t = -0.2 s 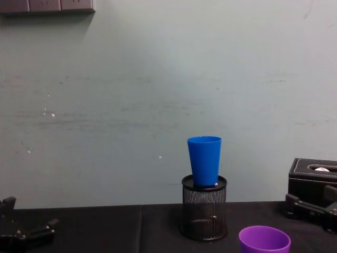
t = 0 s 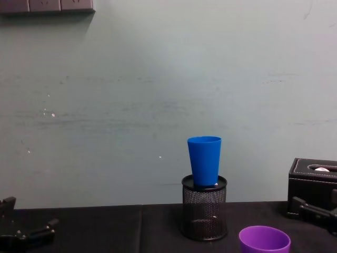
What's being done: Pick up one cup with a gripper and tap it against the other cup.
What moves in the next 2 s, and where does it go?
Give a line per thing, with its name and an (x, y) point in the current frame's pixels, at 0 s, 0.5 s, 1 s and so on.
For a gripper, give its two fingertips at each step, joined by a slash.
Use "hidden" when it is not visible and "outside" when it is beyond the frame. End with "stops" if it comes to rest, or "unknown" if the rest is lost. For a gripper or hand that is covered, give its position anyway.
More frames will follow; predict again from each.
robot's right gripper: (295, 205)/(333, 196) (301, 221)/outside (302, 234)/outside stops

